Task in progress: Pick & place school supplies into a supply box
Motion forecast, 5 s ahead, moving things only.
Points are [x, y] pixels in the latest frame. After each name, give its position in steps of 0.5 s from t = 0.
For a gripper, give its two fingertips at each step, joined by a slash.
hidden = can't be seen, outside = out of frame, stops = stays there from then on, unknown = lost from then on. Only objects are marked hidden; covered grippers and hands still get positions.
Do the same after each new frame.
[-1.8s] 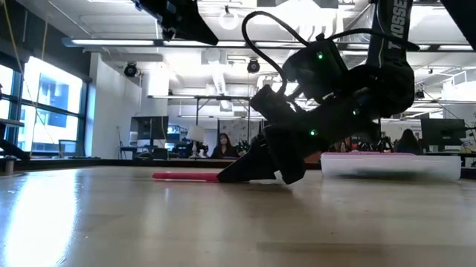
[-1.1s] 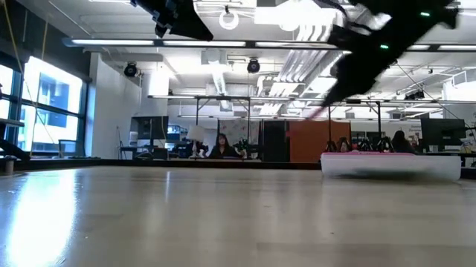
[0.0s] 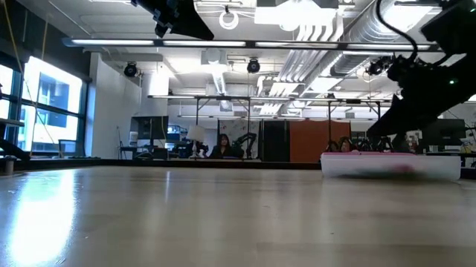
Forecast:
pink marker: [398, 170] [398, 170] [396, 170] [361, 171] [342, 172] [328, 172] [320, 172] [320, 172] [317, 172] [306, 171] [297, 162]
translucent supply box with pink lid: [390, 165] [390, 165] [389, 166] [353, 167] [332, 167] [316, 167] [306, 167] [306, 167] [304, 167] [295, 164] [285, 151]
robot's left gripper: [213, 38]/[213, 37] [213, 37]/[214, 36] [213, 37]/[214, 36] [213, 37]/[214, 36] [212, 39]/[212, 38] [208, 43]/[209, 42] [195, 80]/[195, 80] [216, 148]/[216, 148] [238, 155]/[238, 155] [238, 156]/[238, 156] [239, 122]/[239, 122]
robot's right gripper: [368, 134]/[370, 135] [355, 150]/[355, 150] [337, 163]/[338, 163] [291, 166]/[291, 166] [241, 168]/[241, 168] [260, 142]/[260, 142] [318, 121]/[318, 121] [348, 155]/[348, 155] [336, 168]/[336, 168] [323, 159]/[323, 159] [325, 154]/[325, 154]

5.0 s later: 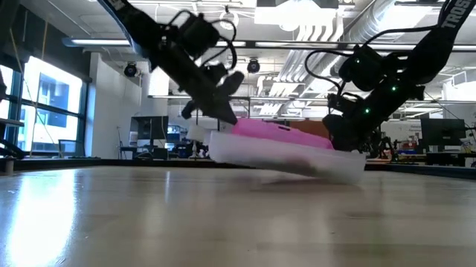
pink marker: [297, 162] [294, 170] [255, 171] hidden hidden hidden hidden hidden hidden hidden hidden
translucent supply box with pink lid: [285, 151] [276, 154] [245, 155] [233, 171] [233, 171] [231, 171] [222, 171] [204, 169] [175, 172] [170, 172] [170, 172]
robot's left gripper: [239, 122]/[239, 122] [225, 122]/[225, 122] [214, 119]/[215, 119] [214, 109]/[215, 109] [213, 97]/[213, 97] [162, 114]/[162, 114] [142, 144]/[142, 144] [148, 144]/[148, 144] [174, 144]/[174, 144] [170, 127]/[170, 127] [167, 155]/[167, 155]
robot's right gripper: [325, 154]/[325, 154] [316, 147]/[316, 147] [313, 144]/[313, 144] [301, 126]/[301, 126] [325, 159]/[325, 159] [339, 173]/[339, 173] [325, 164]/[325, 164] [313, 144]/[313, 144] [303, 105]/[303, 105] [327, 160]/[327, 160] [319, 158]/[319, 158]

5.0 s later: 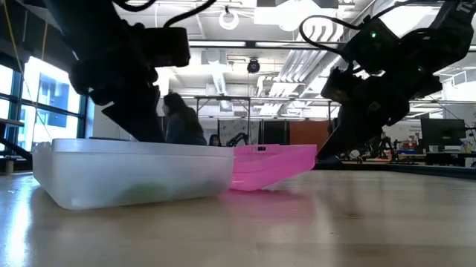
translucent supply box with pink lid: [170, 172] [186, 171] [197, 156] [203, 147] [181, 139] [161, 142] [158, 154] [166, 155] [254, 159] [279, 159] [275, 159]
robot's left gripper: [167, 155]/[167, 155] [190, 152]/[190, 152] [186, 151]/[187, 151] [196, 133]/[196, 133] [180, 44]/[180, 44] [185, 1]/[185, 1] [171, 10]/[171, 10] [167, 15]/[168, 15] [147, 27]/[147, 27] [170, 70]/[171, 70] [221, 114]/[221, 114]
robot's right gripper: [319, 158]/[319, 158] [300, 181]/[300, 181] [279, 163]/[279, 163] [270, 128]/[270, 128] [246, 87]/[246, 87] [185, 113]/[185, 113] [153, 102]/[153, 102] [150, 150]/[150, 150] [243, 130]/[243, 130] [312, 84]/[312, 84] [325, 135]/[325, 135]

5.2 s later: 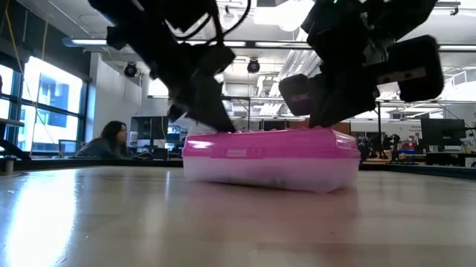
translucent supply box with pink lid: [272, 159] [257, 158] [255, 158] [253, 159] stops
robot's left gripper: [235, 131]/[235, 131] [225, 140]/[225, 140] [225, 141]/[225, 141] [225, 127]/[225, 127] [153, 21]/[153, 20] [118, 12]/[116, 10] outside [105, 32]/[104, 32] [107, 59]/[102, 55] stops
robot's right gripper: [320, 142]/[320, 142] [308, 141]/[308, 141] [310, 137]/[310, 137] [309, 123]/[309, 123] [353, 22]/[353, 22] [386, 20]/[386, 20] [396, 20]/[396, 20] [386, 33]/[386, 33] [363, 56]/[363, 56] stops

